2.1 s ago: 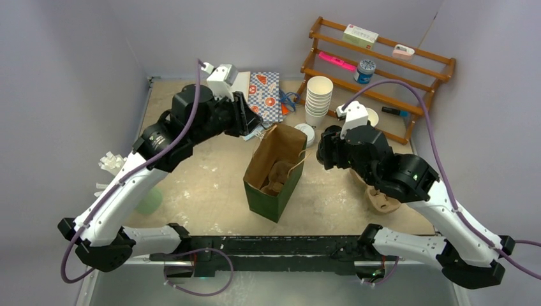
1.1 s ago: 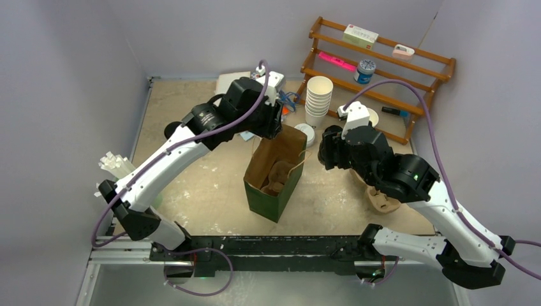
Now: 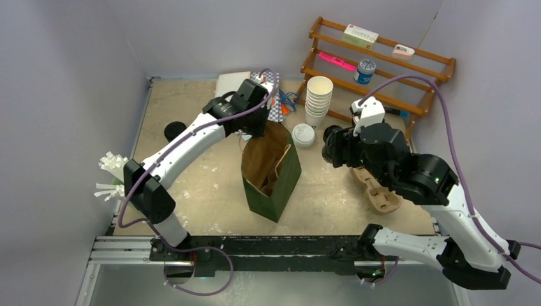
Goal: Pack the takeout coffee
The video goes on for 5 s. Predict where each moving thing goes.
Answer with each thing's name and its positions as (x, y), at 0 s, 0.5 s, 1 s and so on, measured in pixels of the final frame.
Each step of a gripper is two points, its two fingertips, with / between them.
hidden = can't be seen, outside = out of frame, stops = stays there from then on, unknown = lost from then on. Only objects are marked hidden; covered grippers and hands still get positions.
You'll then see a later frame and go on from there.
green paper bag: (271, 171) (266, 154) (283, 158) (291, 170) (293, 171) (295, 172) (295, 171) (295, 166) (291, 163) (292, 152) (289, 148)
black lidded coffee cup: (332, 147) (327, 133) (327, 116) (324, 91) (325, 100) (326, 109) (322, 111) (308, 124) (302, 145) (298, 143) (293, 146)
brown pulp cup carrier: (272, 179) (268, 162) (287, 163) (295, 175) (293, 177) (292, 179) (292, 178) (292, 172) (291, 172) (287, 157) (285, 148)
robot's left gripper: (263, 132)/(264, 132) (252, 110)/(253, 110) (260, 123)/(261, 122) (260, 143)/(264, 140) (254, 128)/(277, 124) (268, 102)/(285, 119) (284, 121)/(292, 132) (283, 123)/(284, 124) (274, 128)/(274, 129) (269, 122)/(270, 123) (271, 118)/(272, 118)
robot's right gripper: (332, 146)/(356, 139) (318, 130)/(343, 123) (327, 116)/(354, 112) (322, 92)/(348, 84) (308, 108)/(332, 97) (331, 109)/(355, 101) (329, 110)/(353, 102) (298, 121)/(320, 112) (303, 144)/(323, 134) (292, 147)/(311, 132) (285, 155)/(304, 140)

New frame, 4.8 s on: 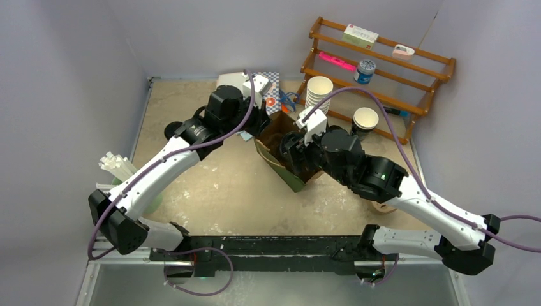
green paper bag: (290, 151) (287, 140) (291, 145) (302, 156) (304, 160) (304, 159) (305, 156) (308, 153) (309, 151) (305, 147) (301, 144)
black lidded coffee cup: (292, 145) (293, 148) (291, 154) (298, 161) (302, 166) (303, 167) (305, 164) (305, 162) (305, 159) (302, 154) (299, 150)
brown pulp cup carrier: (284, 154) (286, 137) (286, 137) hidden hidden hidden hidden hidden hidden hidden hidden
robot's left gripper: (271, 120)/(272, 120) (275, 110)/(275, 111) (281, 115)/(282, 116) (290, 127)/(290, 128) (291, 131)/(291, 131) (291, 130)/(291, 131) (292, 131)/(292, 131) (292, 130)/(293, 131) (291, 129)/(291, 129) (285, 121)/(285, 122) (283, 119)/(284, 119)
robot's right gripper: (285, 152)/(305, 137) (288, 157)/(306, 141) (282, 158)/(299, 141) (293, 165)/(310, 149) (296, 172)/(312, 157) (296, 172)/(313, 158) (300, 165)/(318, 153) (300, 160)/(318, 148) (301, 160)/(318, 148) (297, 156)/(313, 143) (294, 153)/(310, 140)

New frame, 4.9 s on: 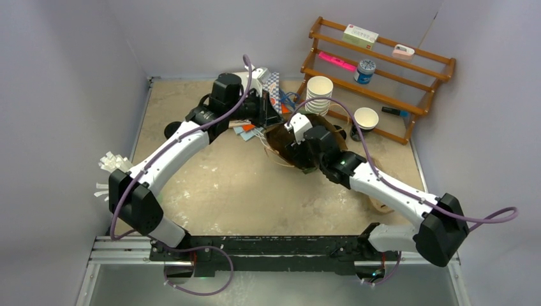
green paper bag: (302, 144) (293, 147) (290, 161) (288, 163) (288, 163) (290, 163) (291, 163) (277, 163) (254, 155) (223, 140) (209, 134)
black lidded coffee cup: (299, 150) hidden hidden hidden hidden hidden hidden (285, 167) (269, 159) (238, 142) (224, 134)
robot's left gripper: (284, 120)/(284, 120) (283, 118)/(284, 118) (275, 133)/(276, 133) (268, 135)/(269, 135) (268, 133)/(269, 133) (268, 133)/(269, 133) (268, 132)/(268, 132) (258, 132)/(258, 132) (210, 121)/(211, 121) (179, 106)/(181, 106) (166, 94)/(185, 90)
robot's right gripper: (295, 153)/(311, 140) (290, 157)/(306, 144) (290, 172)/(304, 159) (289, 175)/(302, 161) (290, 179)/(303, 165) (290, 177)/(304, 162) (283, 162)/(301, 142) (274, 131)/(294, 110) (282, 91)/(306, 80) (310, 82)/(325, 89) (330, 85)/(339, 92)

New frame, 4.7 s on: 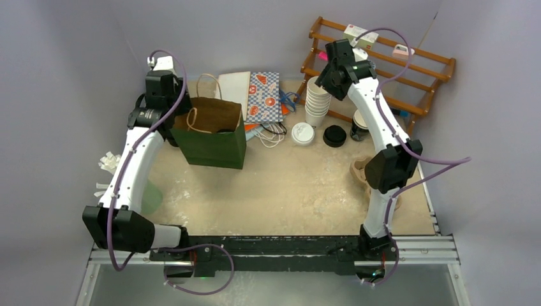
robot's left gripper: (171, 104)/(186, 102) (165, 73)/(185, 69) (197, 62)/(216, 61) (209, 59)/(226, 59) (254, 64)/(269, 67) (253, 64)/(268, 67) (252, 65)/(267, 68) (252, 67)/(267, 69) (252, 67)/(267, 70) (263, 69)/(277, 72) (287, 81)/(297, 81)
robot's right gripper: (321, 86)/(334, 94) (331, 85)/(337, 89) (331, 83)/(334, 86) (331, 85)/(331, 85) (330, 85)/(335, 89) (331, 77)/(337, 81) (332, 79)/(338, 82) (333, 85)/(335, 87) (332, 86)/(332, 86) (333, 87)/(333, 87) (335, 90)/(335, 90)

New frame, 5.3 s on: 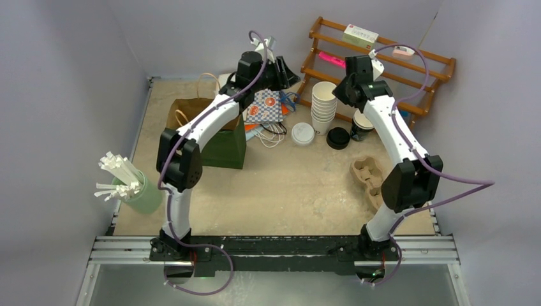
stack of white paper cups: (324, 108) (324, 108) (324, 108) (324, 108) (326, 109) (329, 111) (327, 111) (328, 111) (335, 110) stops
green paper cup: (325, 94) (325, 94) (325, 94) (326, 94) (327, 95) (327, 97) (325, 94) (326, 87) (335, 79) (333, 89) (316, 121)
robot's left gripper: (292, 80)/(299, 79) (302, 95)/(306, 93) (305, 94)/(311, 91) (308, 96)/(313, 93) (308, 96)/(314, 94) (309, 99)/(315, 97) (306, 96)/(312, 95) (305, 94)/(312, 93) (315, 96)/(321, 96) (317, 97)/(323, 97) (291, 88)/(301, 90)
robot's right gripper: (337, 94)/(337, 94) (337, 95)/(337, 95) (336, 95)/(336, 95) (337, 95)/(337, 95) (338, 96)/(338, 96) (338, 96)/(338, 96) (334, 93)/(334, 93) (334, 89)/(334, 89) (347, 83)/(347, 83) (353, 72)/(353, 72) (332, 122)/(332, 122)

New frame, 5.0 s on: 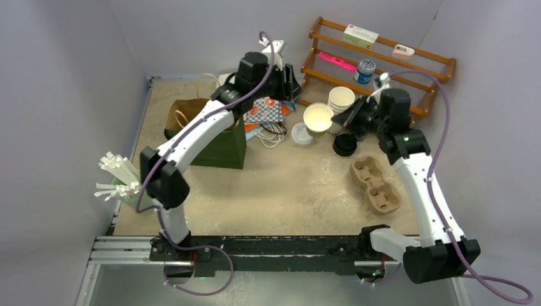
green paper bag: (209, 134) (209, 134) (209, 134) (205, 133) (201, 130) (196, 126) stops
green paper cup: (318, 119) (290, 164) (296, 165) (294, 165) (294, 165) (294, 165) (294, 165) (295, 165) (295, 166) (294, 166) (291, 169)
robot's left gripper: (293, 89)/(303, 90) (282, 119)/(294, 125) (273, 142)/(284, 149) (261, 163)/(273, 171) (249, 171)/(263, 178) (241, 162)/(255, 168) (263, 167)/(276, 183) (278, 153)/(290, 169) (284, 141)/(296, 151) (281, 154)/(290, 160) (280, 160)/(281, 160)
robot's right gripper: (333, 118)/(333, 118) (303, 159)/(303, 159) (299, 160)/(310, 163) (324, 147)/(347, 156) (359, 159)/(380, 177) (345, 151)/(364, 164) (328, 141)/(350, 152) (323, 137)/(345, 147) (321, 125)/(343, 132) (317, 121)/(339, 128) (309, 118)/(330, 124)

